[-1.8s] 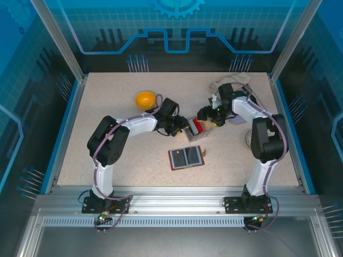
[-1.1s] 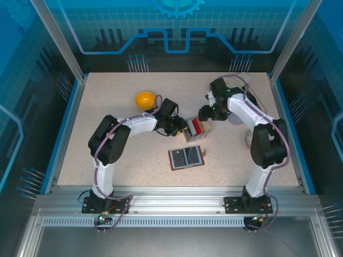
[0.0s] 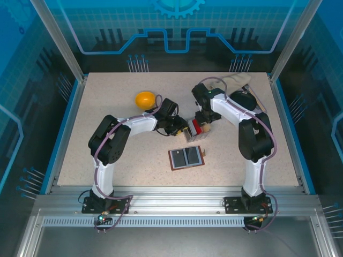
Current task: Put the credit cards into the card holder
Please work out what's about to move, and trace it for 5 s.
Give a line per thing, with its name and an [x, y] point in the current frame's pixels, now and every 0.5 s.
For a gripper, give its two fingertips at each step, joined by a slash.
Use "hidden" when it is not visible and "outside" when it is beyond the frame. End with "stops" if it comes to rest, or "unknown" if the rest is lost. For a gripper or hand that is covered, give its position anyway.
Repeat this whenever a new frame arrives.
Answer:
robot's right gripper: [203, 124]/[213, 119] [205, 121]/[213, 118] [207, 120]/[210, 118] [209, 118]/[209, 118] [206, 118]/[212, 116] [206, 120]/[214, 118] [205, 121]/[213, 118] [206, 123]/[214, 120] [206, 122]/[214, 119] [208, 120]/[213, 118] [209, 118]/[211, 118]

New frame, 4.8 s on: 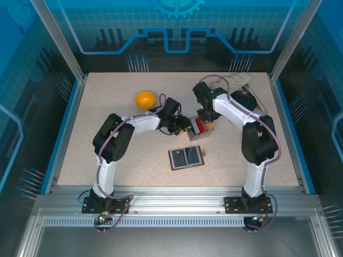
orange credit card: [207, 123] [205, 117] [203, 110] [201, 106] [198, 105] [194, 103] [195, 104] [195, 106] [194, 106] [194, 106] [196, 110]
robot's left gripper: [184, 131]/[190, 127] [184, 131]/[190, 127] [180, 133]/[187, 128] [184, 111]/[190, 103] [194, 104]/[195, 100] [195, 103]/[196, 102] [195, 104]/[196, 102] [194, 105]/[195, 104] [194, 105]/[194, 104] [194, 105]/[194, 103] [188, 115]/[192, 107]
robot's right gripper: [209, 119]/[211, 118] [209, 118]/[210, 117] [210, 114]/[210, 114] [203, 103]/[203, 103] [199, 104]/[199, 104] [197, 103]/[199, 105] [198, 104]/[199, 105] [199, 106]/[200, 107] [199, 106]/[201, 108] [198, 106]/[199, 108] [203, 109]/[203, 109]

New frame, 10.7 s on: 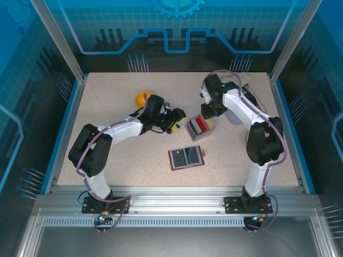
orange credit card with black stripe: [209, 122] [209, 122] [209, 120] [204, 116] [198, 112] [196, 109] [196, 106] [197, 106] [197, 106] [194, 131] [200, 150]
robot's left gripper: [179, 126]/[186, 118] [179, 127]/[186, 118] [179, 127]/[186, 118] [179, 126]/[186, 118] [184, 115]/[190, 107] [190, 109]/[191, 108] [191, 105]/[191, 105] [190, 105]/[190, 105] [190, 105]/[190, 105] [175, 132]/[182, 125] [167, 159]/[177, 155]
robot's right gripper: [206, 117]/[212, 115] [204, 114]/[209, 113] [206, 112]/[206, 112] [209, 104]/[209, 104] [201, 104]/[201, 104] [200, 101]/[200, 101] [200, 102]/[202, 104] [199, 104]/[200, 105] [199, 105]/[199, 105] [197, 130]/[197, 130] [204, 154]/[204, 154]

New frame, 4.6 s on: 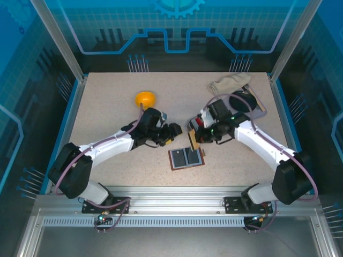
orange credit card with black stripe: [193, 140] [202, 153] [202, 152] [201, 151] [201, 150] [201, 150] [196, 149] [191, 148] [190, 149] [200, 143] [194, 149]
robot's left gripper: [173, 139]/[182, 133] [167, 160]/[177, 156] [168, 162]/[178, 158] [169, 162]/[177, 159] [169, 162]/[176, 159] [169, 162]/[176, 159] [169, 162]/[176, 159] [168, 161]/[174, 159] [165, 158]/[171, 156] [162, 157]/[171, 154] [166, 160]/[174, 157]
robot's right gripper: [196, 140]/[196, 140] [204, 154]/[204, 154] [204, 152]/[204, 152] [204, 151]/[204, 151] [204, 150]/[204, 150] [203, 151]/[203, 151] [200, 149]/[200, 149] [193, 148]/[193, 148] [191, 149]/[191, 149] [202, 144]/[202, 144] [190, 152]/[190, 152]

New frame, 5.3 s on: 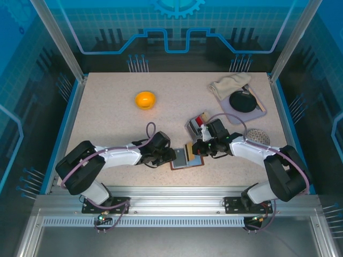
orange credit card with black stripe: [190, 152] [188, 154] [188, 155] [187, 155] [184, 156] [182, 156] [181, 157] [181, 157] [183, 156] [181, 157] [180, 158]
robot's right gripper: [192, 152]/[192, 152] [191, 154]/[191, 154] [191, 156]/[191, 156] [190, 156]/[190, 156] [188, 157]/[188, 157] [183, 157]/[184, 157] [185, 156]/[187, 157] [182, 156]/[184, 156] [185, 153]/[188, 153] [183, 155]/[184, 155] [183, 151]/[188, 151]

